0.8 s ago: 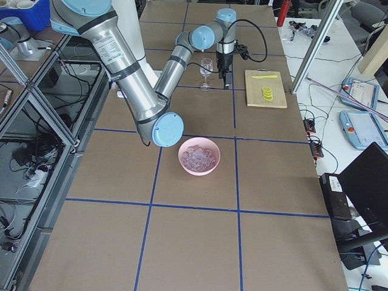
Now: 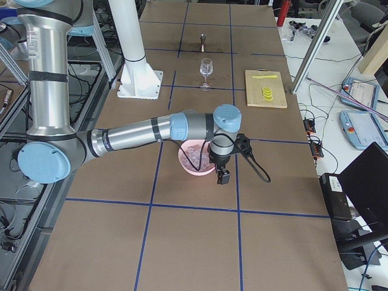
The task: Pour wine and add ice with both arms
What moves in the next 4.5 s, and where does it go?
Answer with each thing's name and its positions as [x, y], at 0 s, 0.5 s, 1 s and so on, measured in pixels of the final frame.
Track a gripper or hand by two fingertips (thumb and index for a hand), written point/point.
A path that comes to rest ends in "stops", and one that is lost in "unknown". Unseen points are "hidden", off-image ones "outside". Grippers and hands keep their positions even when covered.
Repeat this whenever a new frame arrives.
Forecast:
human hand: outside outside outside outside outside outside outside [44, 186]/[41, 182] [43, 189]/[40, 189] [41, 193]/[38, 197]
robot's right gripper: [212, 163]/[220, 181] [190, 190]/[192, 212] [185, 197]/[185, 220] [179, 206]/[177, 230] [189, 194]/[188, 216] [190, 192]/[191, 213] [190, 192]/[190, 213] [189, 193]/[189, 215] stops

